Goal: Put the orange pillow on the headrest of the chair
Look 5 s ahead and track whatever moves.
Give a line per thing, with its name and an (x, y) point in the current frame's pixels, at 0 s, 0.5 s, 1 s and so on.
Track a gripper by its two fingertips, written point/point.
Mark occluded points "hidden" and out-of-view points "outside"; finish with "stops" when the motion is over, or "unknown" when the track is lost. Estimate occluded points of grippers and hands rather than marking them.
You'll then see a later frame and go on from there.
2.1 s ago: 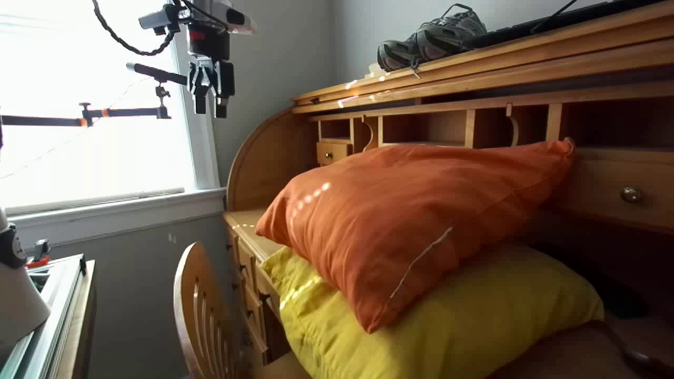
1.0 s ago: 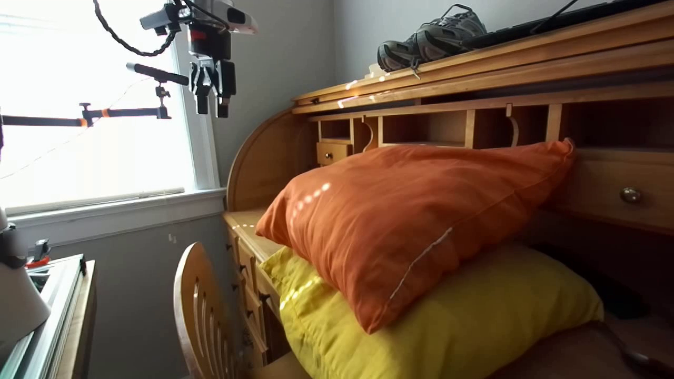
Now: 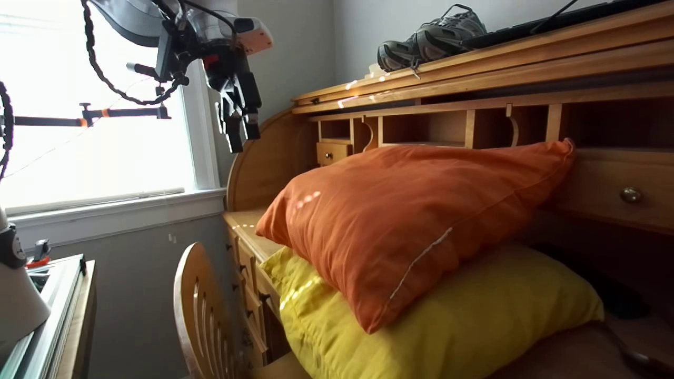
orange pillow: (405, 216) (405, 216) (405, 216) (405, 216) (405, 216) (406, 216) (406, 216) (406, 215) (405, 211) (399, 207) (393, 197)
yellow pillow: (421, 307) (421, 307) (421, 307) (421, 307) (421, 307) (421, 307) (421, 307) (421, 307) (421, 307) (420, 307) (407, 302)
gripper: (256, 140)/(239, 153) (255, 147)/(239, 159) (256, 177)/(241, 184) (263, 203)/(249, 211) (262, 216)/(253, 225) (269, 221)/(260, 231) (272, 230)/(261, 236) (283, 228)/(271, 235) (284, 238)/(278, 241) (278, 222)/(277, 223) (275, 173)/(274, 175)

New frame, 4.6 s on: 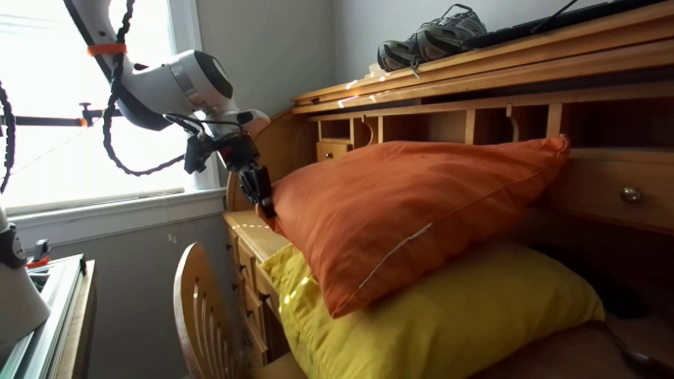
orange pillow: (398, 206) (392, 194) (386, 182) (377, 162) (361, 126) (331, 114) (300, 110) (279, 112) (258, 121) (237, 130) (219, 134)
yellow pillow: (419, 306) (403, 301) (388, 295) (370, 290) (350, 284) stops
gripper: (274, 216)/(273, 217) (279, 157)/(278, 159) (294, 92)/(293, 95) (301, 54)/(301, 57) (296, 19)/(296, 23) (276, 8)/(277, 12) outside/(253, 4) (231, 6)/(231, 10) (219, 12)/(220, 16) (199, 9)/(200, 12) (175, 16)/(176, 20)

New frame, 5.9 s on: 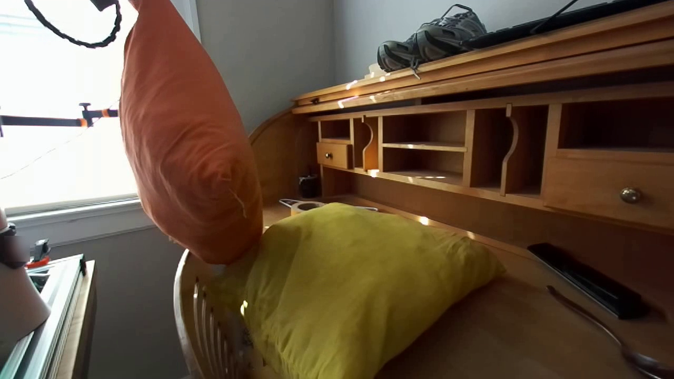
orange pillow: (189, 138) (198, 154) (208, 185) (216, 213) (224, 234) (229, 249) (230, 256) (237, 247) (240, 240) (236, 239) (233, 238)
yellow pillow: (348, 284) (349, 284) (353, 284) (358, 283) (364, 282) stops
gripper: outside/(147, 0) (157, 14)/(161, 19) (171, 43)/(176, 47) (202, 89)/(206, 92) (228, 119)/(232, 121) (242, 147)/(245, 149) (252, 171)/(255, 173) (263, 135)/(277, 148) (259, 84)/(283, 116) (264, 70)/(280, 97) (269, 116)/(274, 122)

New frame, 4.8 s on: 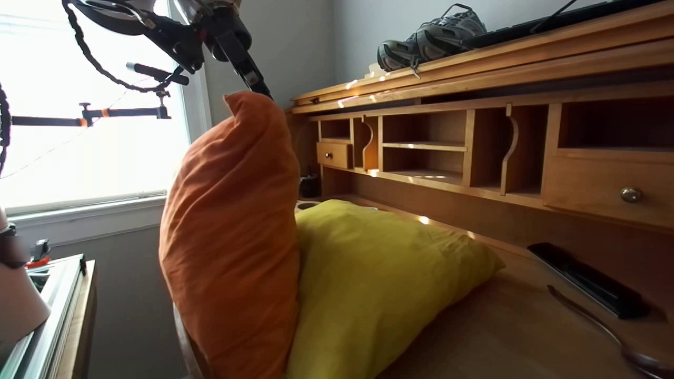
orange pillow: (233, 238) (232, 238) (232, 238) (232, 238) (233, 244) (236, 256) (239, 268) (241, 276) (242, 279) (242, 274) (242, 268)
gripper: (267, 97)/(276, 111) (266, 135)/(268, 136) (248, 133)/(248, 133) (206, 129)/(206, 129) (235, 131)/(235, 131) (243, 170)/(243, 170) (261, 212)/(261, 212) (274, 248)/(273, 248) (270, 261)/(270, 261) (276, 232)/(276, 232) (282, 195)/(282, 195)

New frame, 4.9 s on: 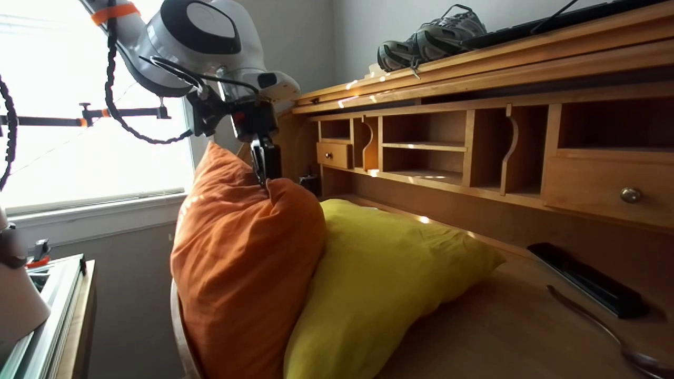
orange pillow: (242, 268) (240, 265) (240, 265) (240, 265) (240, 265) (240, 266) (237, 276) (237, 291) (238, 302) stops
gripper: (279, 206)/(279, 207) (283, 171)/(283, 171) (271, 153)/(271, 153) (239, 133)/(239, 133) (234, 133)/(234, 133) (228, 168)/(228, 168) (221, 206)/(221, 206) (210, 240)/(210, 240) (222, 265)/(222, 265) (225, 282)/(224, 282) (231, 269)/(231, 269)

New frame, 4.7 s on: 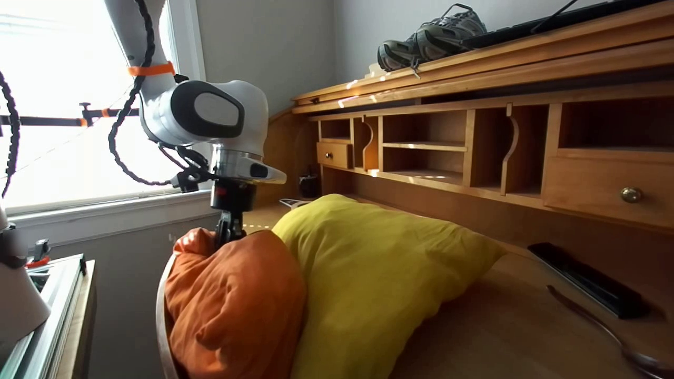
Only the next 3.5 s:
orange pillow: (237, 311) (238, 305) (236, 297) stops
gripper: (225, 281)/(225, 281) (234, 259)/(234, 259) (230, 224)/(230, 224) (207, 201)/(207, 201) (211, 181)/(211, 181) (232, 149)/(233, 151) (252, 120)/(255, 127) (252, 113)/(256, 120)

